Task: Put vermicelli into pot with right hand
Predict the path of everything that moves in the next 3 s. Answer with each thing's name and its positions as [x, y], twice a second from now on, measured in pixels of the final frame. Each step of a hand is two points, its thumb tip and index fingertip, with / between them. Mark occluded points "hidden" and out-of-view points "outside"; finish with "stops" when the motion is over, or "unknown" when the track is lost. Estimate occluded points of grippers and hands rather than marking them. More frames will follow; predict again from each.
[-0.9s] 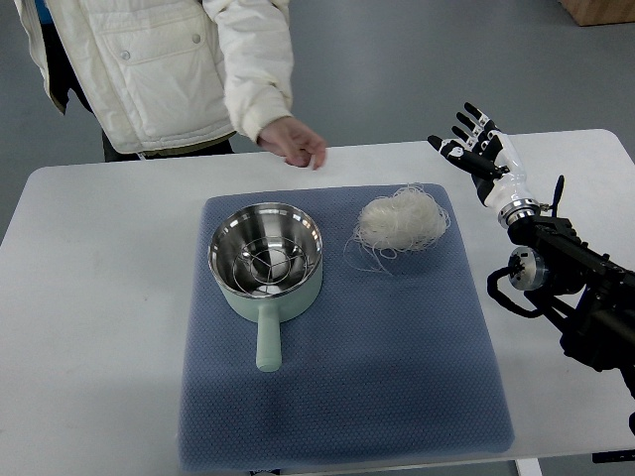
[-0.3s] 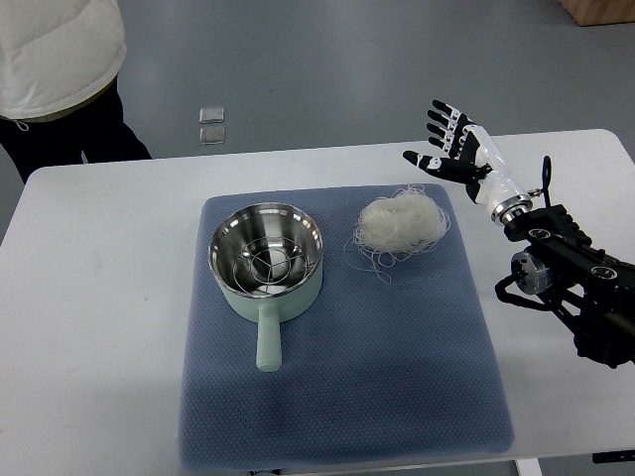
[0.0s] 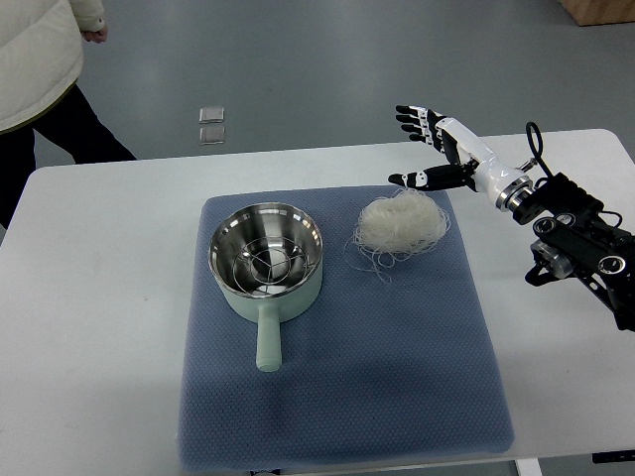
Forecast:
white vermicelli bundle: [401, 222] [401, 222] [398, 225] [371, 195] [323, 187] [276, 211] [272, 236]
right robot hand: [390, 178]/[397, 108] [392, 230]/[349, 170] [419, 249]/[368, 206] [379, 200]/[349, 161] [327, 180]/[307, 141] [297, 184]/[276, 136] [328, 159]/[315, 98]

